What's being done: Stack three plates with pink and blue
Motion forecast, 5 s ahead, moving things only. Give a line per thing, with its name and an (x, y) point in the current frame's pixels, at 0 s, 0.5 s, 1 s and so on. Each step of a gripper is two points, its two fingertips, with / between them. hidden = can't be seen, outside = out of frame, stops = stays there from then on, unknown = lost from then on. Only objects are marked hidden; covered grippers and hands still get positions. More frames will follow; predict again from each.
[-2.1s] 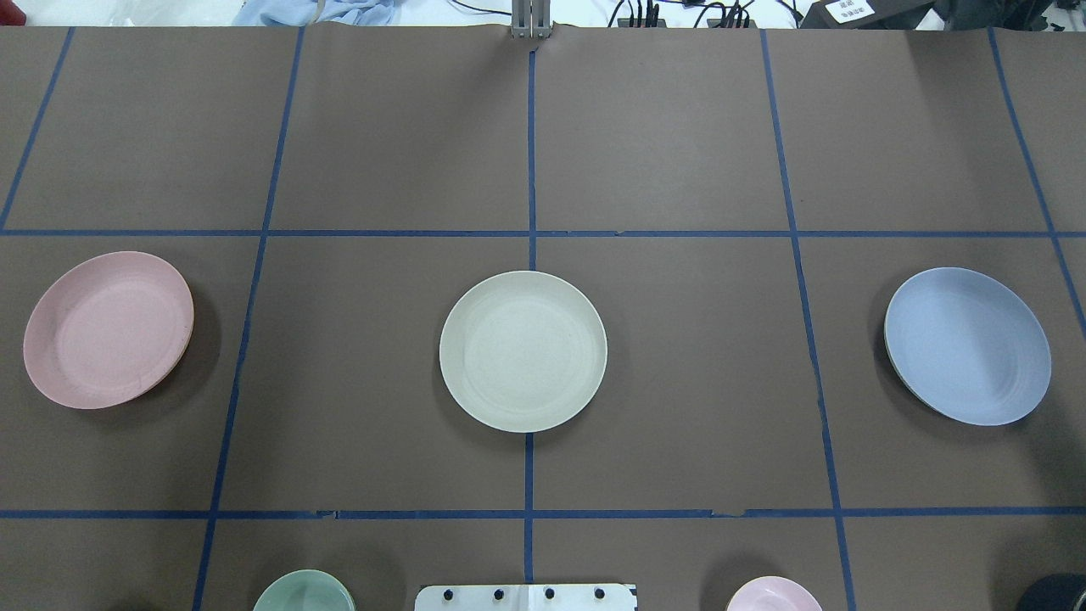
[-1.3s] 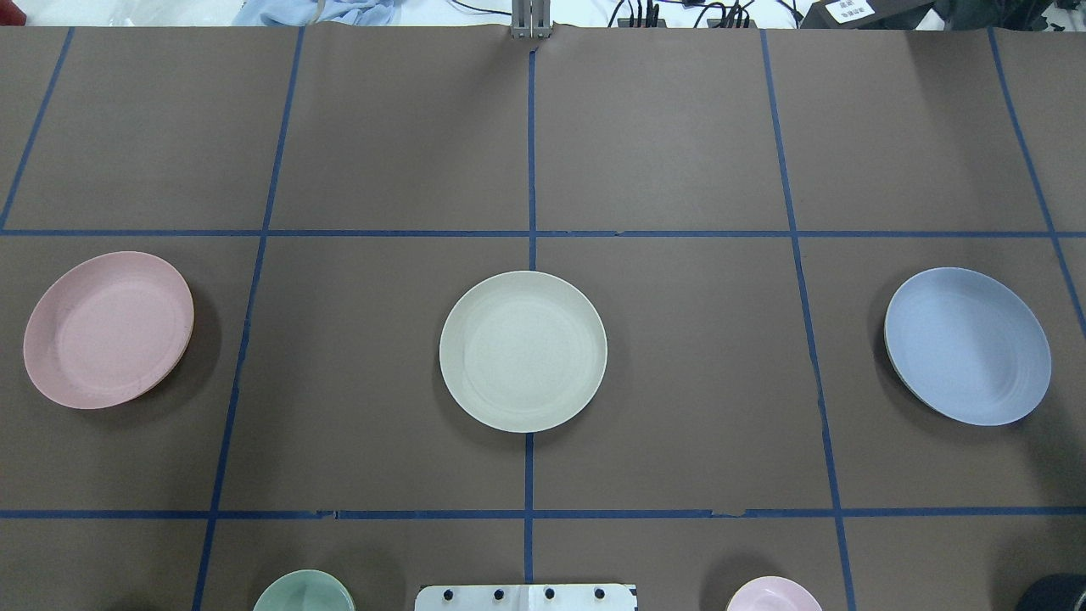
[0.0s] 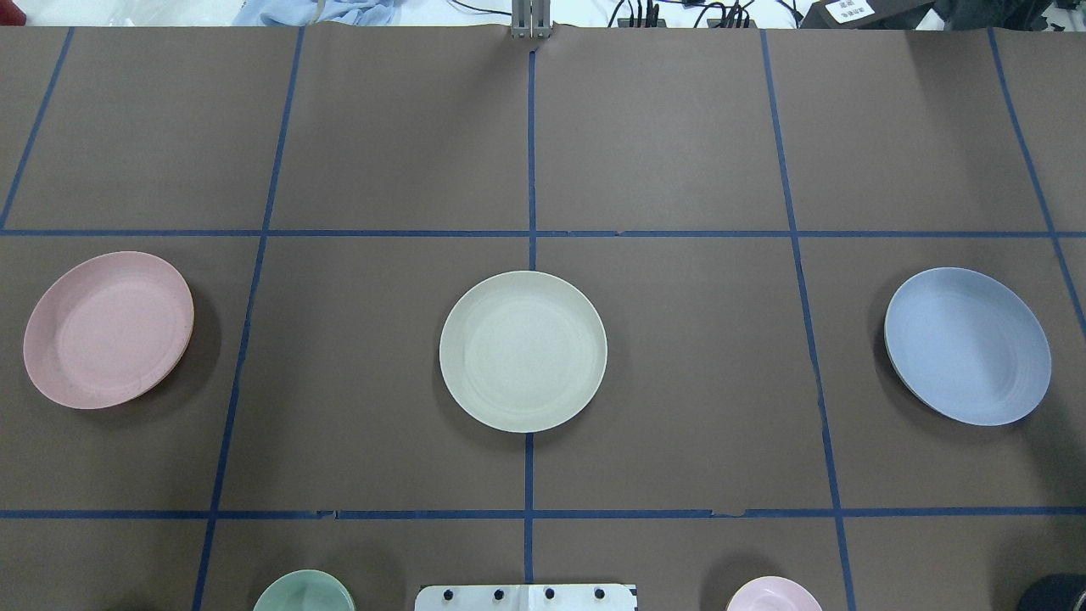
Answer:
pink plate: (109, 329) (109, 329) (109, 329) (109, 329) (109, 329) (109, 329) (109, 329) (121, 333) (139, 330) (260, 314) (394, 298)
robot's left gripper: outside outside outside outside outside/(27, 296) (3, 291)/(52, 303) (31, 307)/(73, 315) (54, 315)/(69, 317) (85, 310)/(88, 310) (154, 270)/(156, 270) (313, 287)/(316, 287)
robot's right gripper: outside outside outside outside outside (1078, 251)/outside (1075, 251)/outside (1075, 252)/outside (1074, 252)/outside (1067, 253)/outside (1055, 255)/outside

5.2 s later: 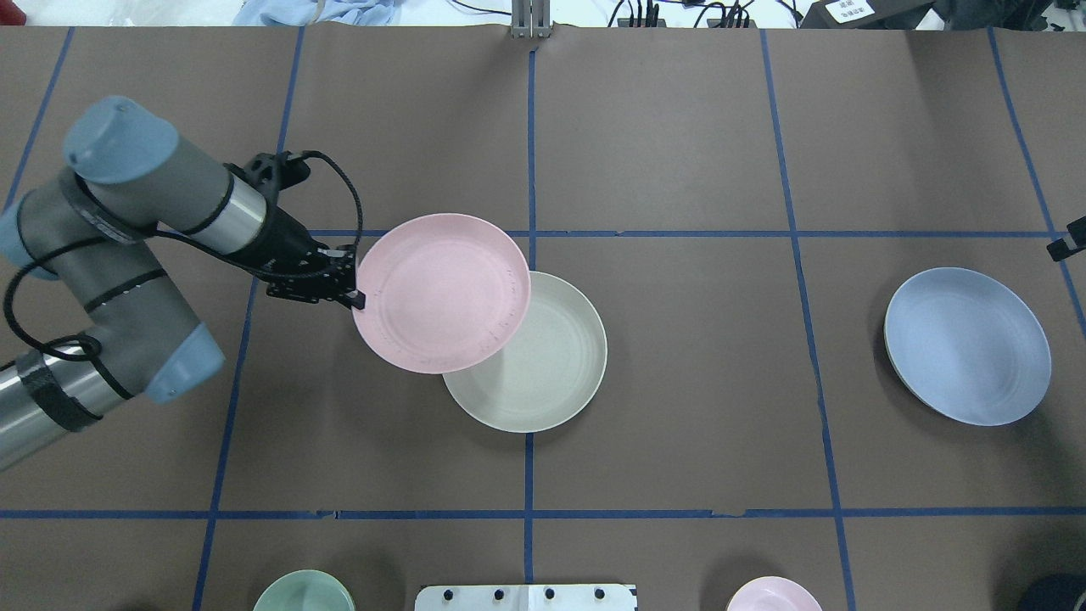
pink plate: (441, 292) (503, 330) (517, 342) (523, 350) stops
light blue plate: (967, 346) (967, 346) (967, 346) (967, 346) (967, 346) (967, 346) (967, 346) (967, 346) (935, 322) (854, 272) (616, 278)
robot's left gripper: (359, 303)/(361, 302) (420, 339)/(423, 338) (435, 353)/(437, 352) (411, 336)/(448, 322) (345, 301)/(403, 284) (323, 286)/(381, 272) (320, 282)/(378, 268) (319, 282)/(377, 268) (320, 282)/(378, 267) (311, 282)/(369, 268) (272, 281)/(330, 273)
robot's right gripper: (1052, 255)/outside (1052, 255)/outside (1052, 256)/outside (1048, 259)/outside (1034, 270)/(1084, 265) (1006, 289)/(1056, 284) (1001, 307)/(1048, 301) (1000, 317)/(1034, 312) (1007, 314)/(1011, 313) (903, 259)/(906, 259) (701, 290)/(704, 292)

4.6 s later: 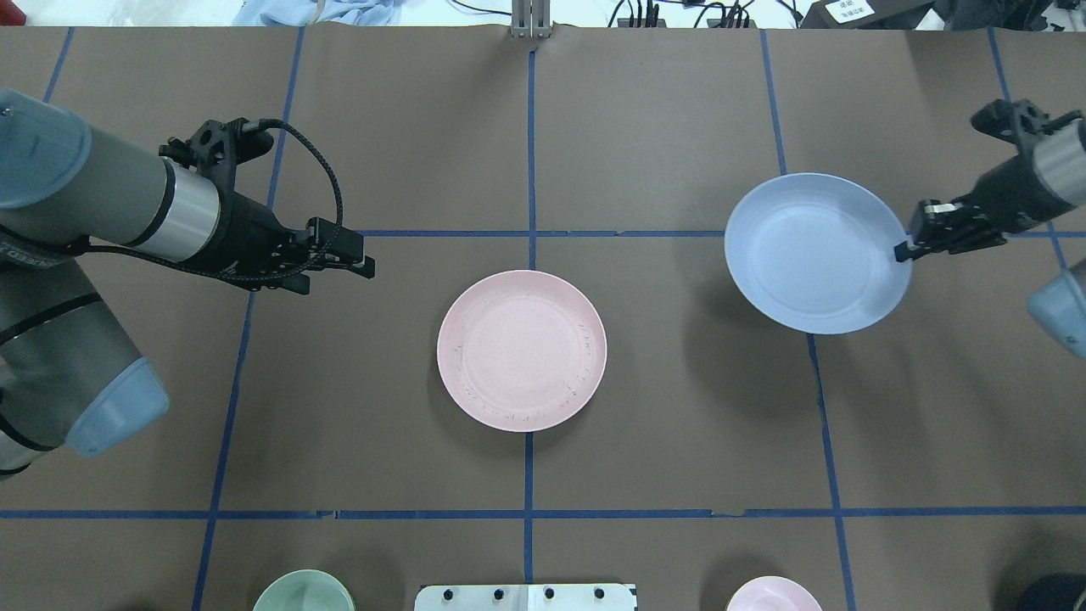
light blue plate: (818, 253) (587, 288) (523, 333) (524, 338) (524, 343) stops
robot's left gripper: (304, 284)/(362, 271) (267, 278)/(324, 272) (262, 277)/(319, 271) (262, 278)/(319, 271) (260, 278)/(318, 271) (210, 276)/(267, 278) (60, 236)/(117, 255) outside outside outside outside
robot's right gripper: (862, 255)/(865, 256) (661, 309)/(664, 310) (606, 352)/(609, 354) (604, 357)/(607, 358) (596, 341)/(629, 354) (706, 287)/(765, 309) (902, 260)/(964, 266) (1053, 234)/outside outside outside outside

